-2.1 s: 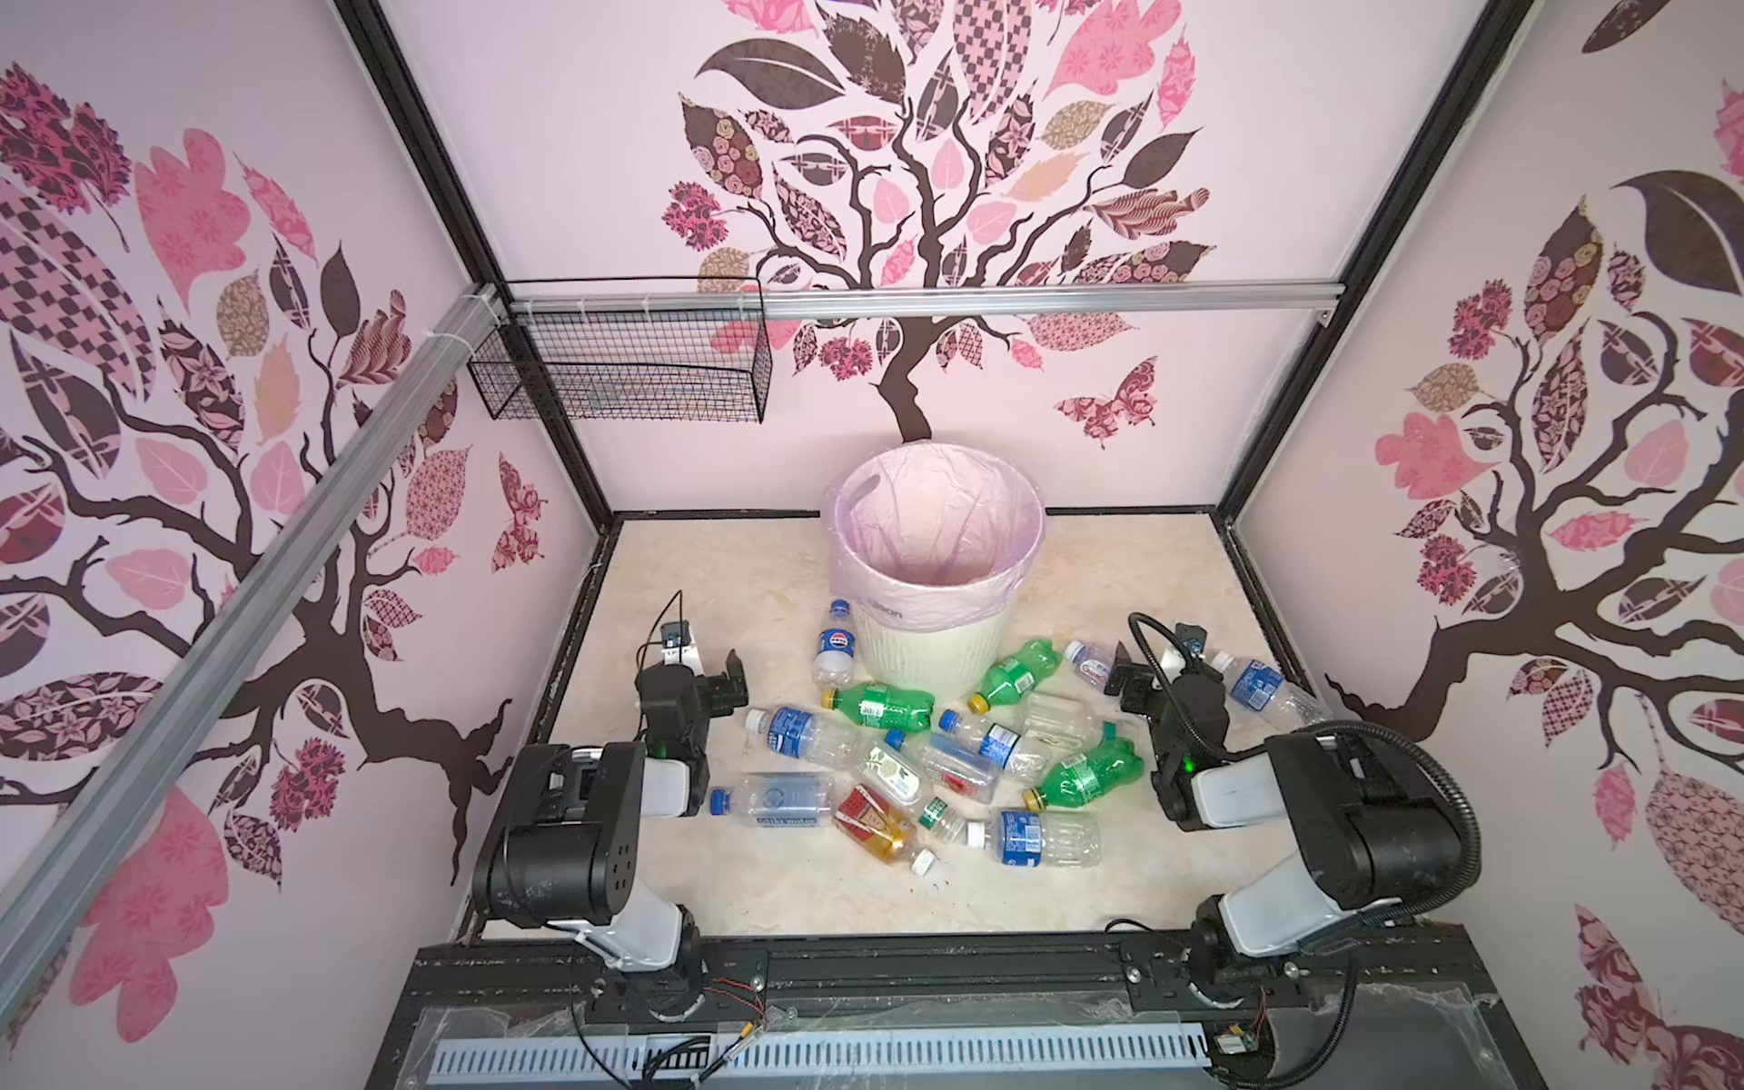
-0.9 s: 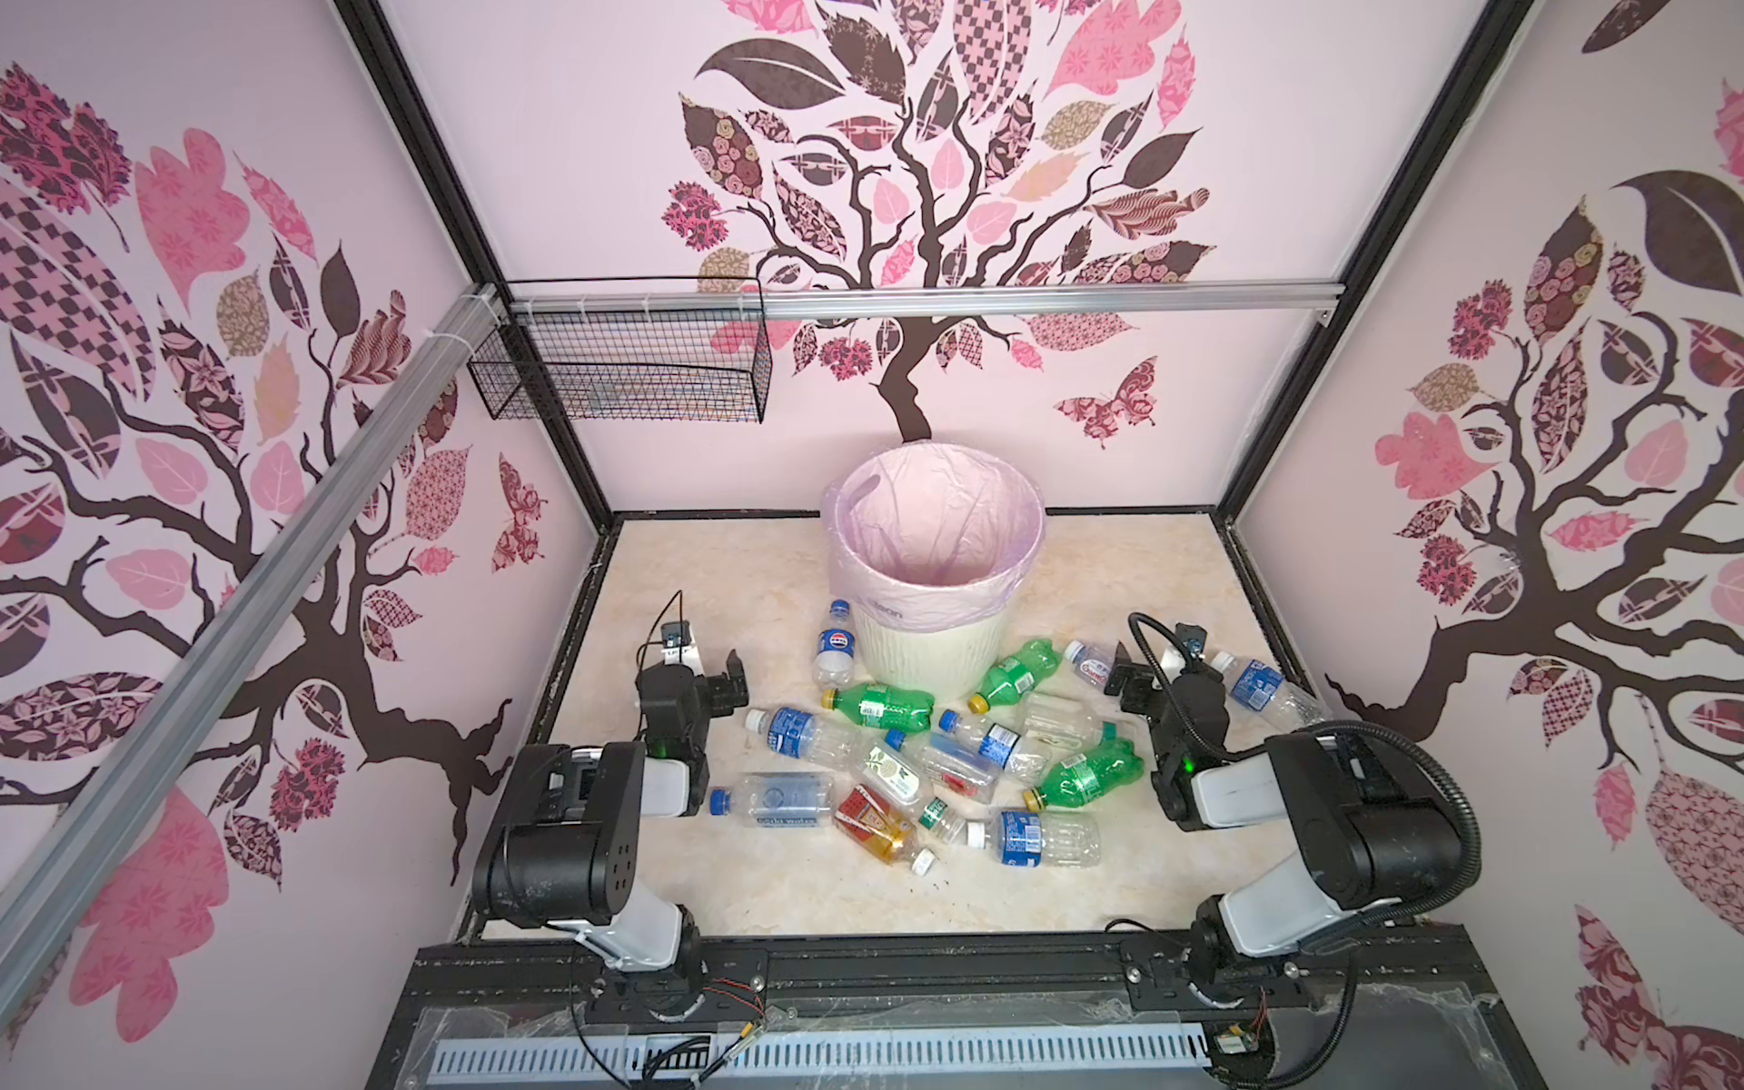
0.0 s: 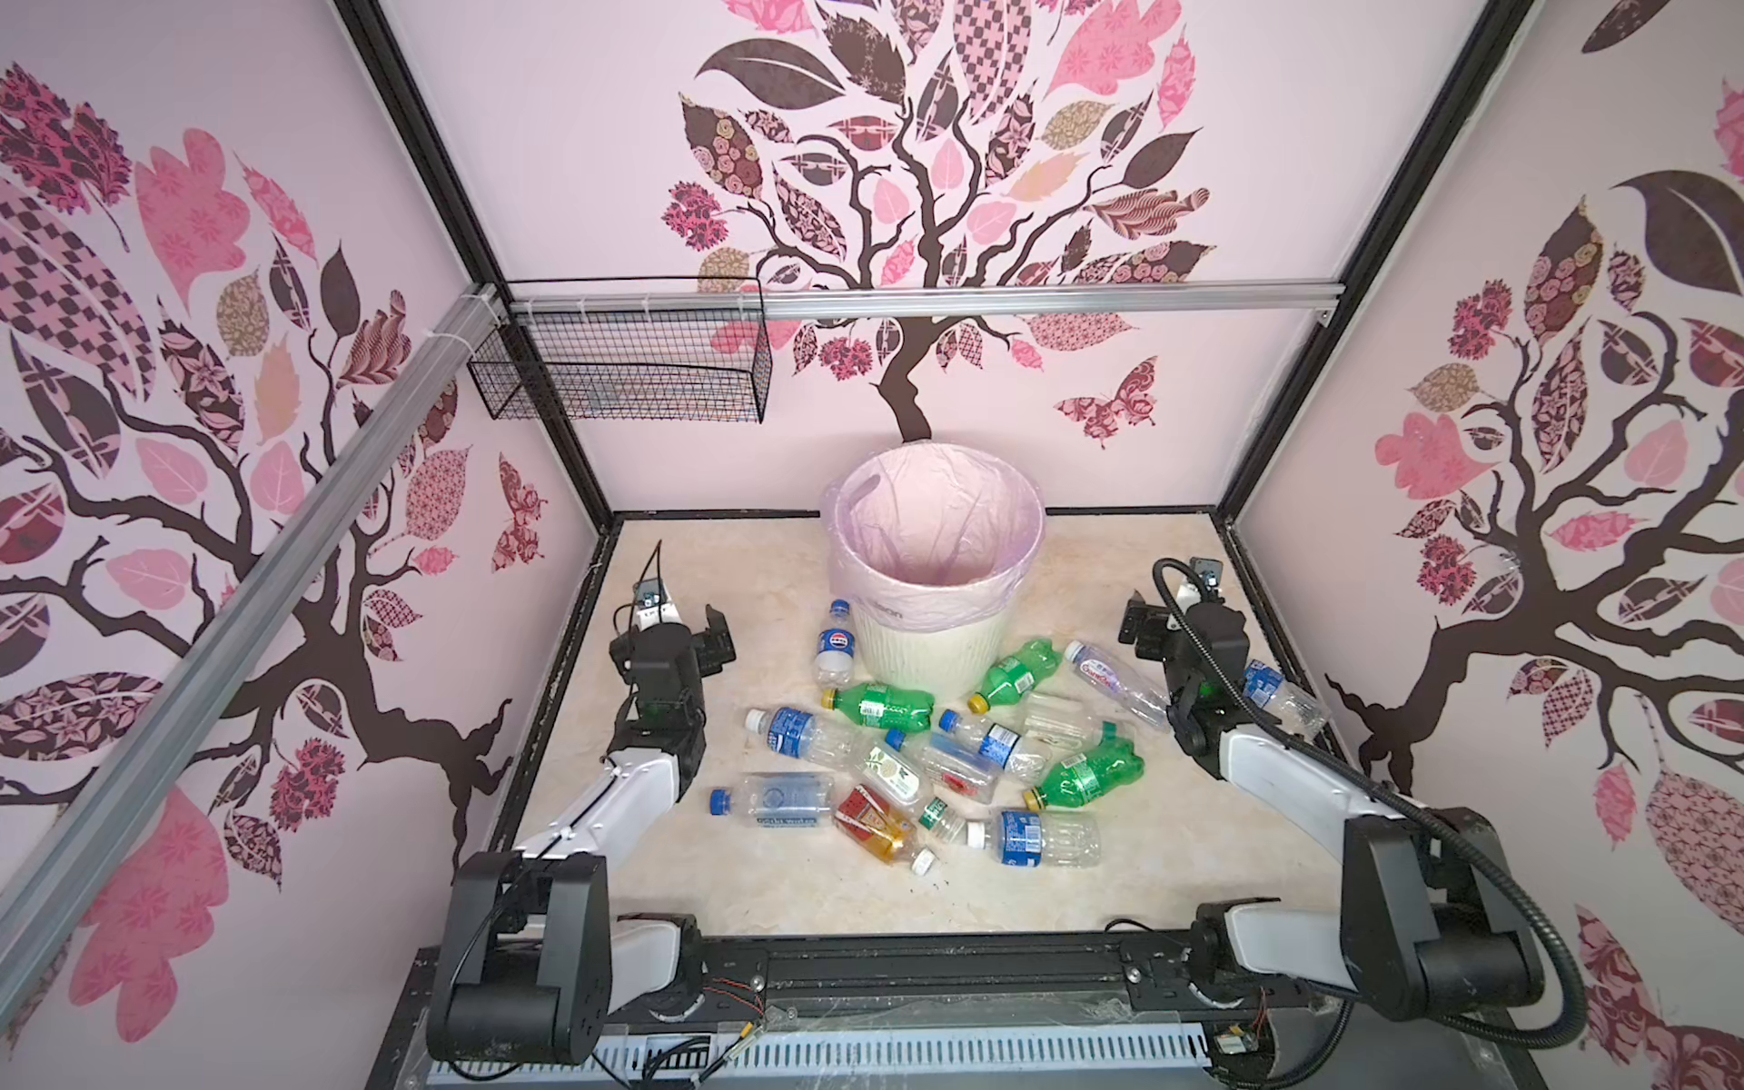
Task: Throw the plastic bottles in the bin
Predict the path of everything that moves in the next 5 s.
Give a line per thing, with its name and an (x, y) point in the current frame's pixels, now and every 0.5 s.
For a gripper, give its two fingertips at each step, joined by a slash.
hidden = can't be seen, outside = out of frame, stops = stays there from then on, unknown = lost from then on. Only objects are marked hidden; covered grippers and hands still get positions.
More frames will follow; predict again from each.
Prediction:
clear bottle with blue label and white cap: (1267, 692) hidden (1267, 692) (1265, 694) (1248, 693) (1232, 690) (1223, 694) (1215, 687) (1223, 647) (1224, 586) (1196, 566)
left gripper: (662, 610)/(714, 608) (658, 564)/(703, 558) (668, 562)/(710, 556) (675, 568)/(718, 562) (679, 570)/(722, 564) (679, 570)/(722, 564) (679, 570)/(722, 564) (679, 570)/(722, 564) (681, 580)/(724, 574) (684, 600)/(723, 593) (690, 619)/(726, 609)
right gripper: (1134, 597)/(1180, 599) (1187, 608)/(1229, 606) (1247, 646)/(1279, 626) (1250, 661)/(1278, 634) (1234, 668)/(1262, 637) (1204, 666)/(1232, 632) (1188, 666)/(1213, 630) (1188, 679)/(1218, 646) (1197, 649)/(1231, 622) (1196, 602)/(1240, 594) (1168, 585)/(1218, 593)

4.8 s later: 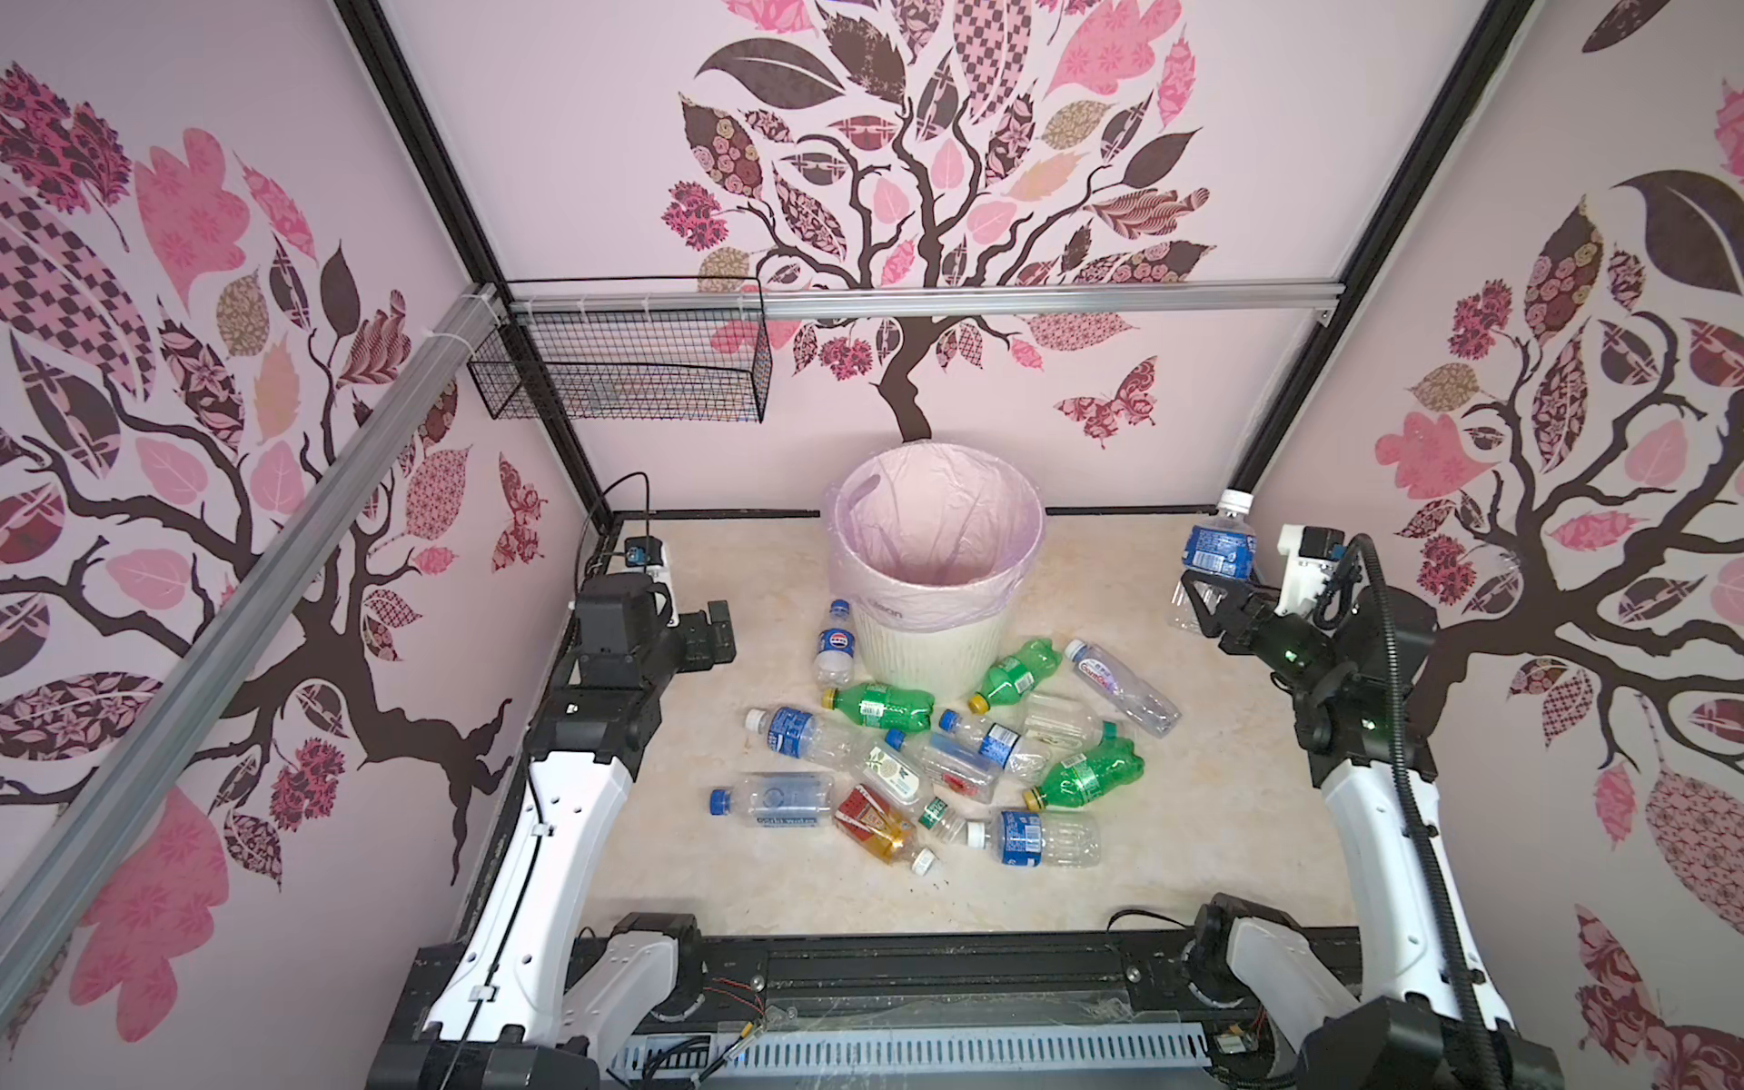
clear bottle with blue label and white cap: (1215, 564) (1164, 563) (1041, 537) (935, 549) hidden hidden hidden hidden hidden hidden hidden
small bottle with blue label and blue cap: (837, 646) (837, 646) (837, 646) (837, 646) (837, 646) (837, 646) (834, 644) (828, 640) (812, 624) (763, 587) (745, 573)
left gripper: (687, 613)/(725, 605) (692, 625)/(728, 614) (694, 629)/(728, 620) (702, 635)/(735, 624) (754, 612)/(771, 642) (819, 615)/(840, 646) (824, 623)/(850, 648) (822, 622)/(845, 647) (809, 616)/(831, 640) (757, 599)/(789, 618) (732, 615)/(777, 611)
right gripper: (1185, 583)/(1234, 591) (1140, 579)/(1191, 585) (1042, 524)/(1087, 521) (993, 498)/(1034, 489) (1066, 560)/(1097, 564) (1094, 602)/(1124, 608) (1104, 614)/(1132, 620) (1106, 621)/(1133, 626) (1104, 627)/(1131, 632) (1097, 631)/(1127, 636) (1085, 645)/(1115, 648)

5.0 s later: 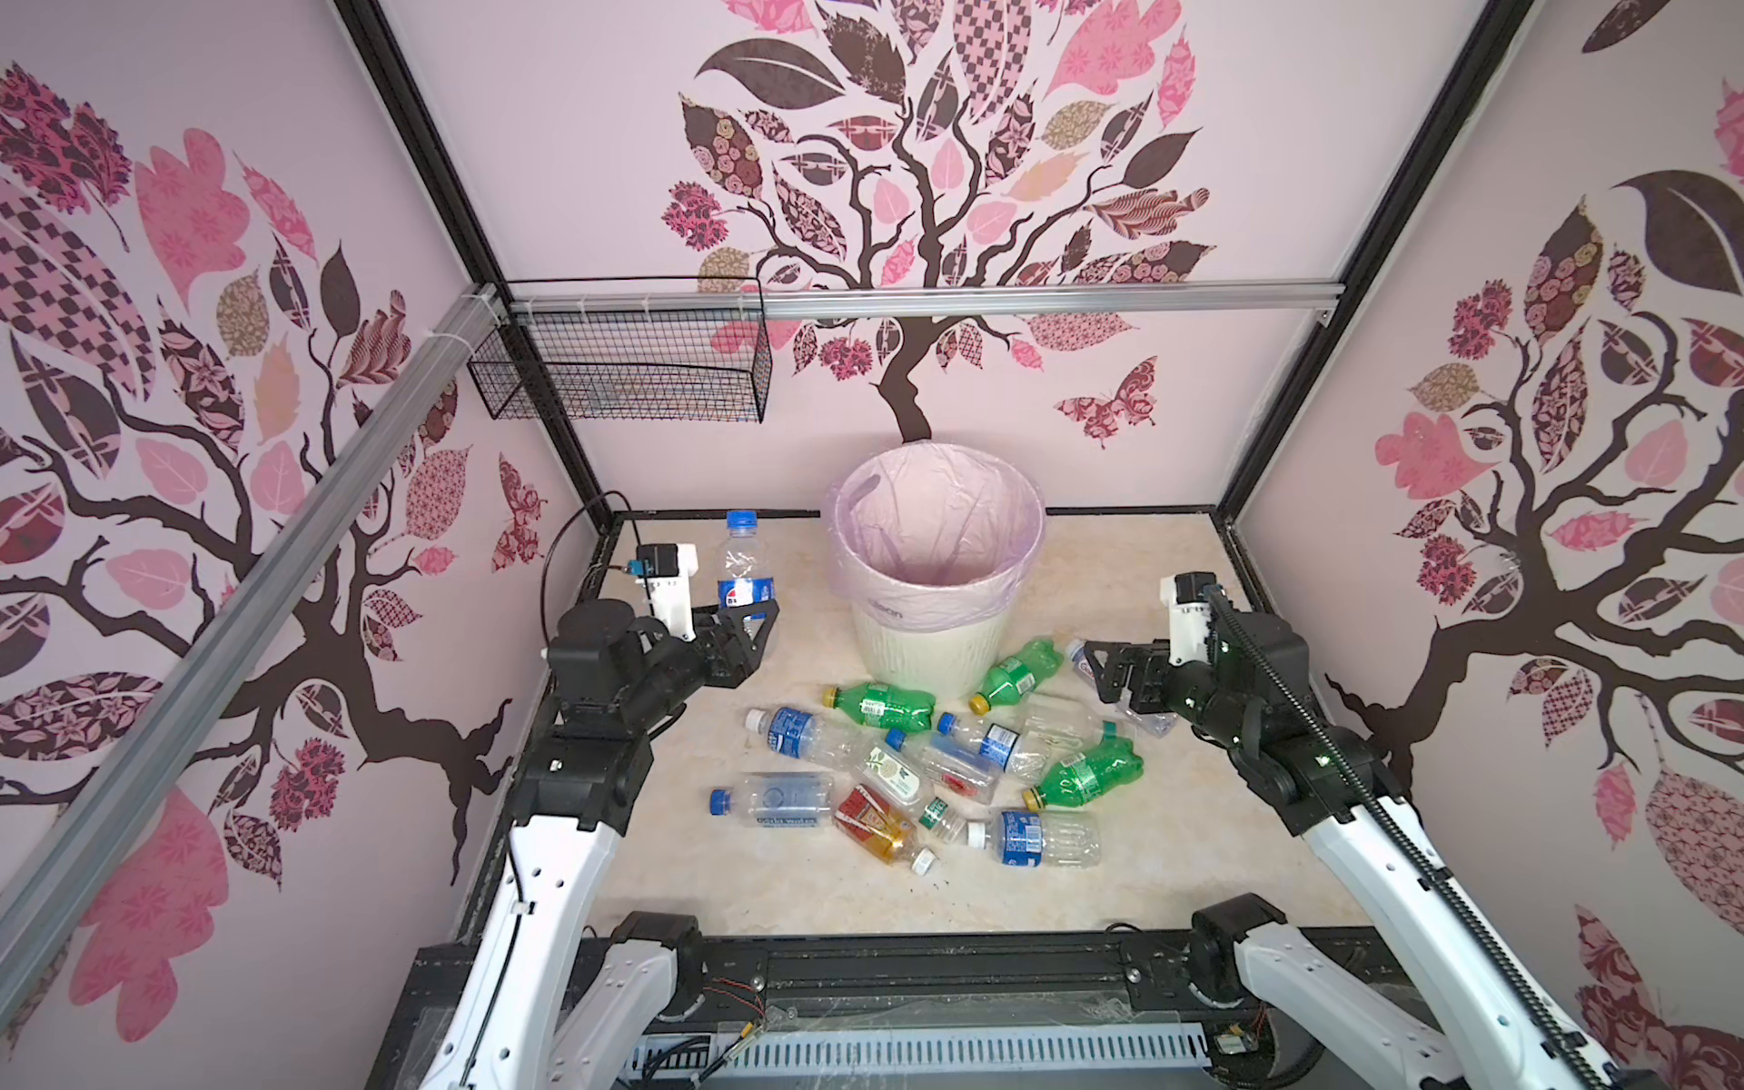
small bottle with blue label and blue cap: (744, 572) (793, 550) (959, 567) hidden hidden hidden hidden hidden hidden hidden hidden
clear purplish bottle with white cap: (1123, 687) (1123, 687) (1123, 687) (1123, 687) (1123, 687) (1123, 689) (1123, 683) (1127, 672) (1140, 631) (1136, 613) (1119, 606)
left gripper: (730, 616)/(777, 610) (768, 591)/(820, 594) (891, 485)/(921, 501) (765, 550)/(800, 555) (762, 600)/(796, 607) (760, 627)/(793, 635) (760, 624)/(790, 632) (760, 624)/(790, 632) (761, 628)/(791, 636) stops
right gripper: (1085, 646)/(1115, 649) (1082, 649)/(1112, 654) (1079, 654)/(1109, 657) (1082, 661)/(1110, 655) (1080, 671)/(1100, 645) (1083, 684)/(1100, 649) (1096, 681)/(1126, 651) (1105, 670)/(1135, 643) (1120, 636)/(1153, 619) (1111, 616)/(1155, 621) (1096, 607)/(1142, 614)

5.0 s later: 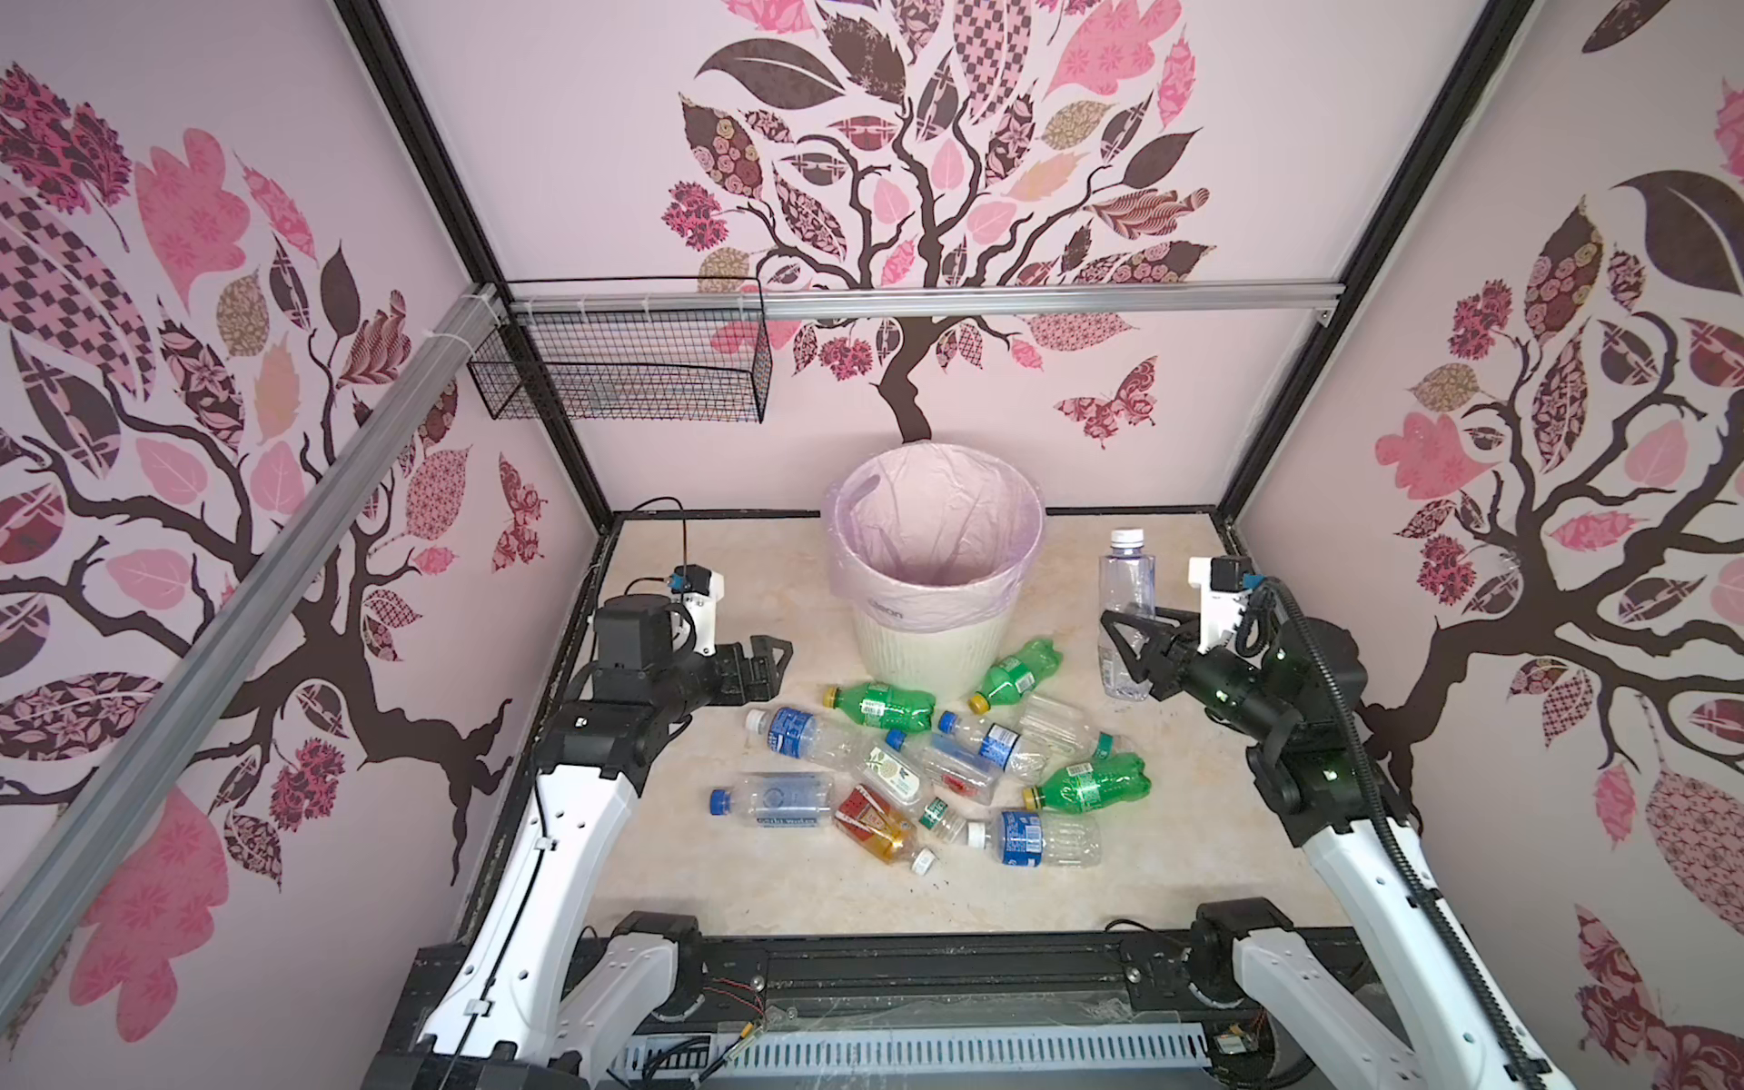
clear purplish bottle with white cap: (1128, 613) (995, 504) (944, 538) (899, 567) stops
green bottle with yellow cap: (1016, 673) (1016, 673) (1016, 673) (1016, 673) (1016, 673) (1016, 673) (1021, 673) (1060, 655) (1078, 601) (1097, 587) (1108, 588)
right gripper: (1104, 616)/(1150, 624) (986, 482)/(1030, 477) (1027, 563)/(1062, 554) (1063, 643)/(1090, 632) (1042, 677)/(1069, 655) (1028, 668)/(1056, 641) (1007, 655)/(1042, 630) (1044, 639)/(1079, 617) (1062, 584)/(1100, 568) (1080, 570)/(1121, 559) (1091, 572)/(1136, 569)

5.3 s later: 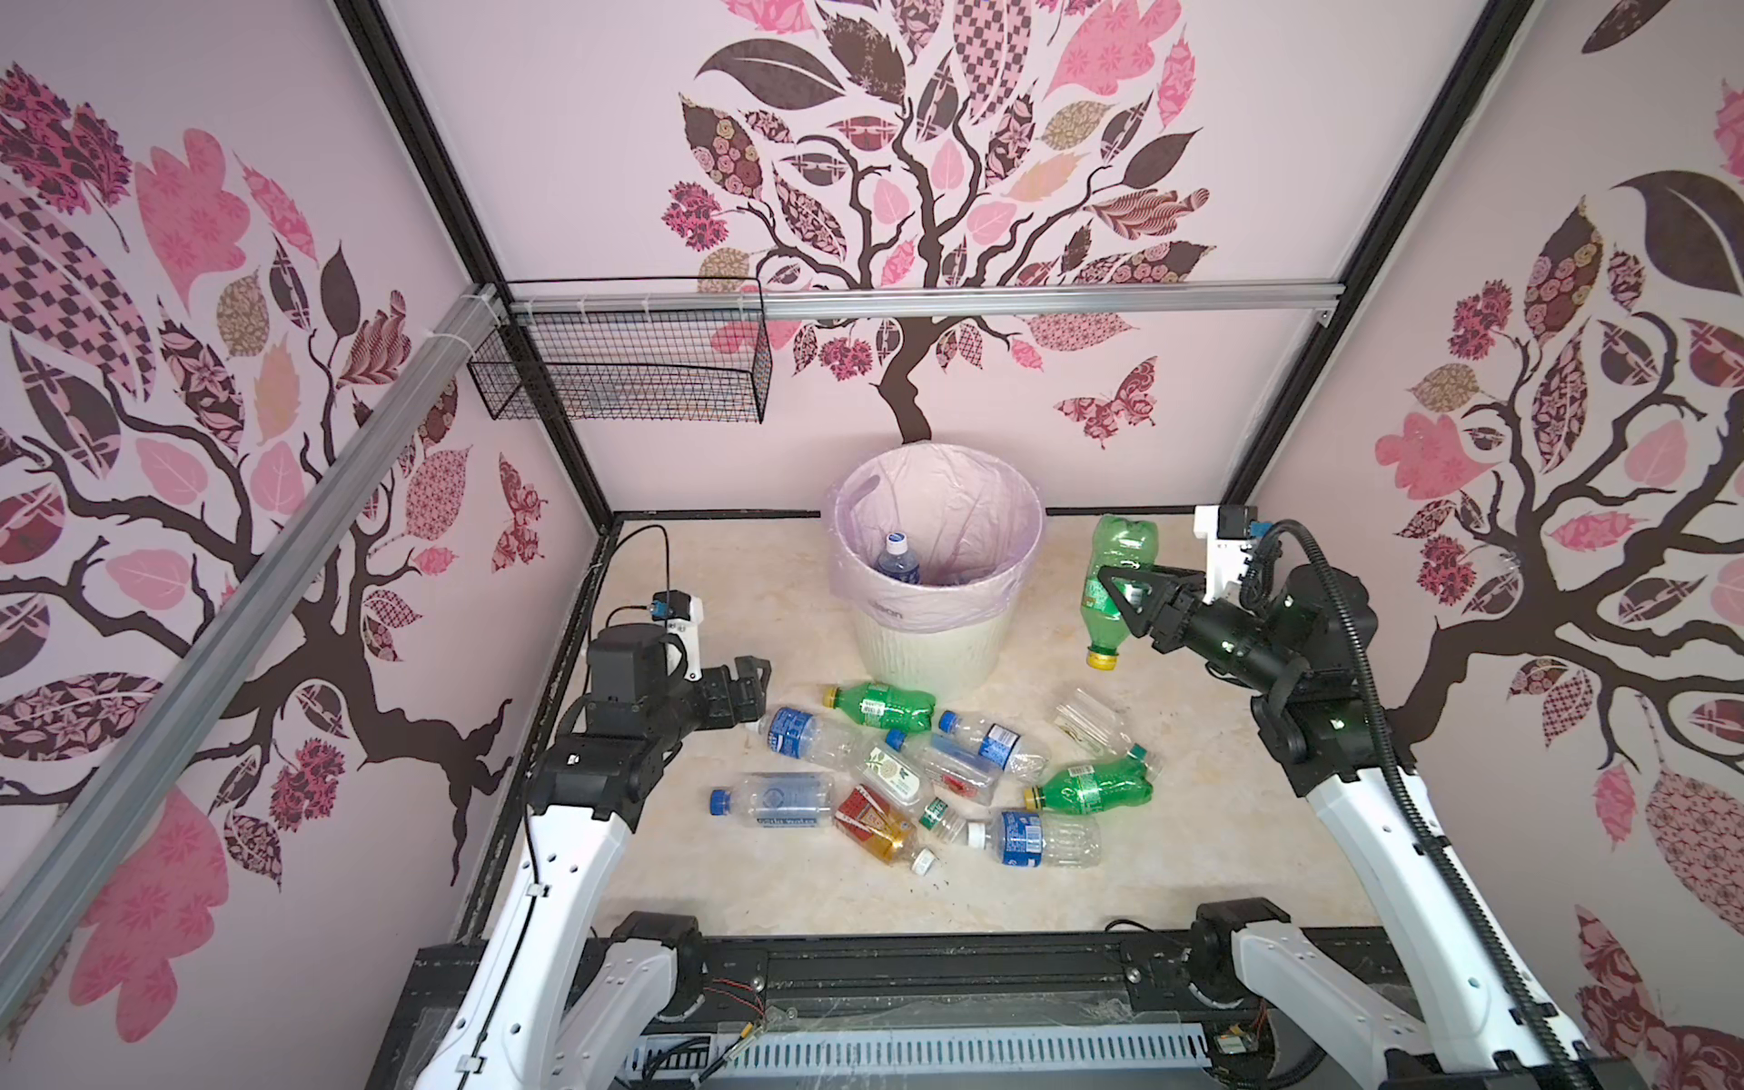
green bottle with yellow cap: (1115, 589) (1025, 490) hidden hidden hidden hidden hidden hidden hidden hidden hidden
clear bottle with blue label and white cap: (807, 736) (807, 736) (807, 736) (807, 736) (807, 736) (807, 736) (798, 734) (783, 727) (764, 699) (749, 665) (741, 642)
left gripper: (744, 657)/(771, 665) (745, 665)/(772, 673) (749, 676)/(776, 686) (762, 679)/(788, 699) (785, 681)/(804, 722) (803, 688)/(825, 729) (807, 689)/(828, 728) (792, 687)/(814, 725) (769, 658)/(791, 700) (750, 639)/(779, 669) (734, 645)/(774, 649)
right gripper: (1098, 572)/(1144, 575) (1006, 482)/(1053, 480) (1027, 520)/(1064, 518) (1060, 586)/(1093, 588) (1063, 599)/(1095, 599) (1065, 602)/(1098, 603) (1065, 606)/(1098, 609) (1065, 611)/(1098, 612) (1064, 618)/(1097, 618) (1060, 626)/(1093, 624) (1057, 634)/(1089, 629)

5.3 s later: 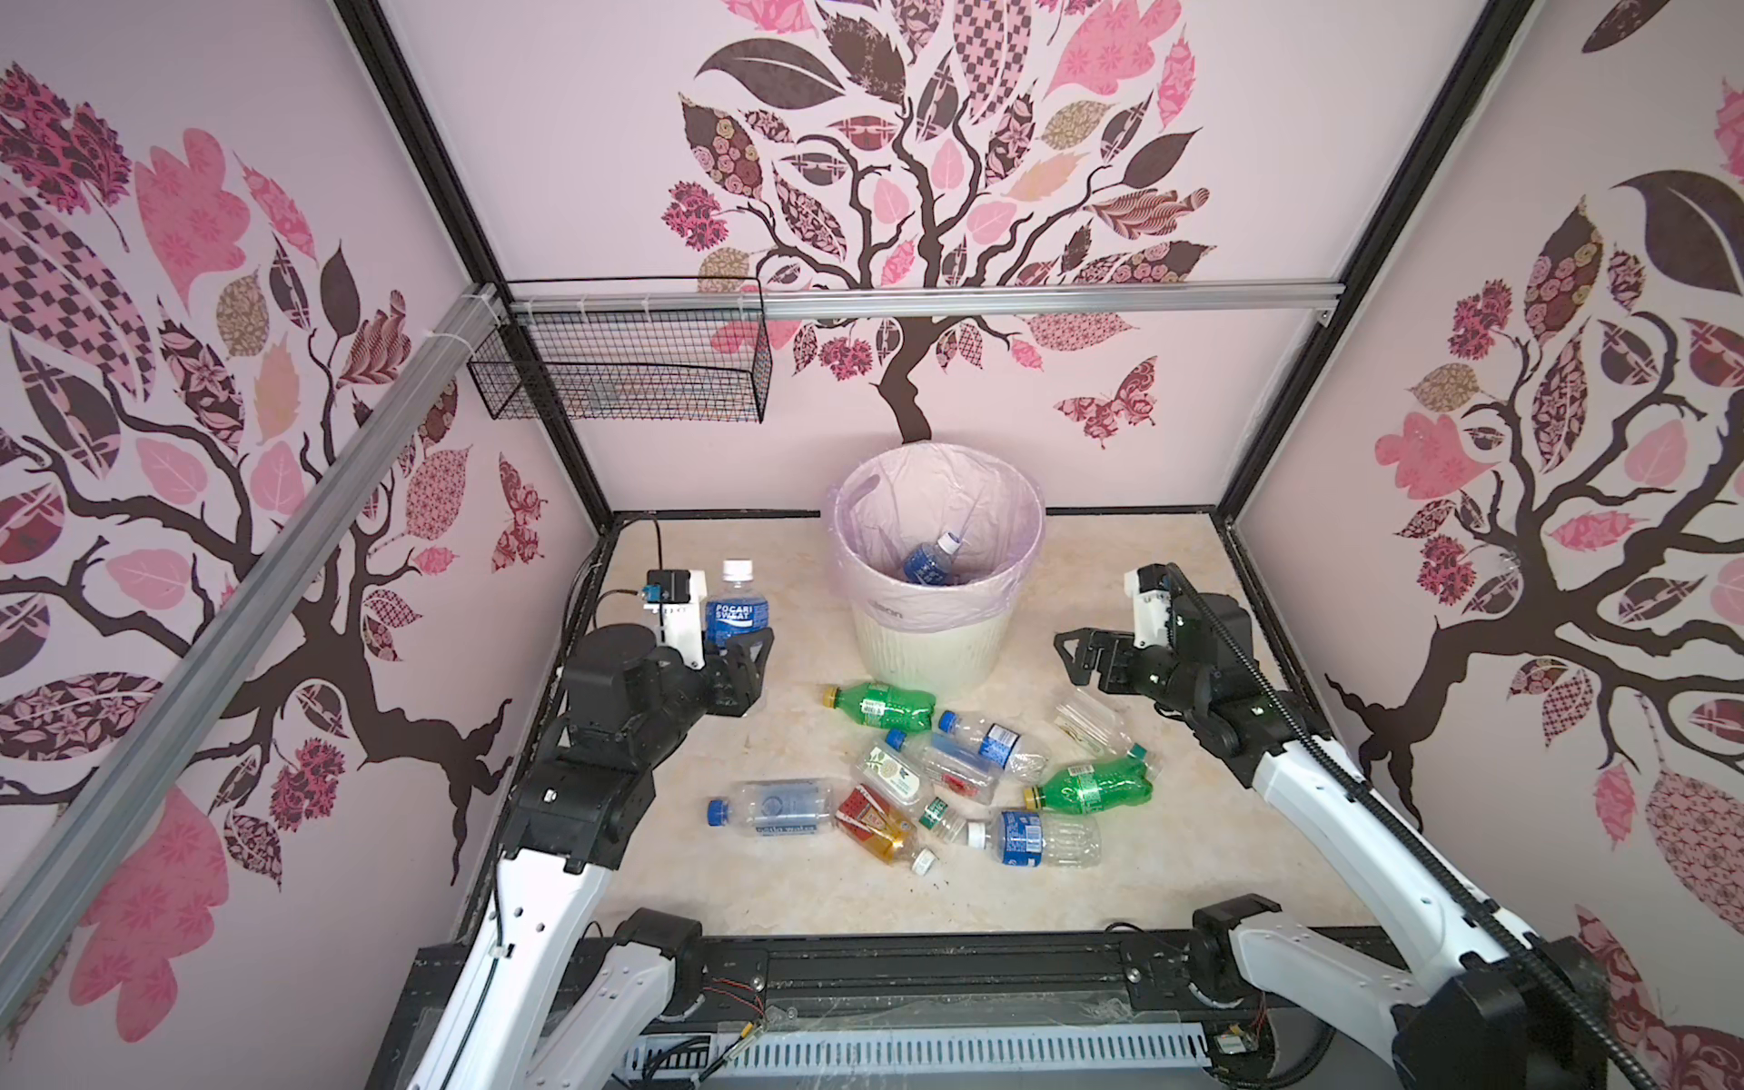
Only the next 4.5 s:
clear bottle with blue label and white cap: (736, 629) (879, 551) hidden hidden hidden hidden hidden hidden hidden hidden
clear bottle with green neck band: (1098, 725) (1098, 725) (1098, 725) (1098, 725) (1094, 725) (1087, 725) (1091, 715) (1113, 651) (1129, 610) (1115, 608)
left gripper: (725, 649)/(771, 638) (832, 487)/(870, 491) (795, 519)/(826, 522) (743, 581)/(773, 581) (735, 596)/(765, 596) (733, 601)/(763, 599) (737, 620)/(767, 620) (738, 649)/(766, 651) (738, 668)/(766, 670) (738, 668)/(766, 670)
right gripper: (1055, 638)/(1087, 632) (1061, 655)/(1092, 645) (1066, 684)/(1089, 662) (1065, 708)/(1084, 675) (1064, 712)/(1086, 678) (1065, 709)/(1093, 676) (1071, 700)/(1101, 670) (1088, 632)/(1128, 618) (1107, 583)/(1156, 592) (1091, 586)/(1143, 594)

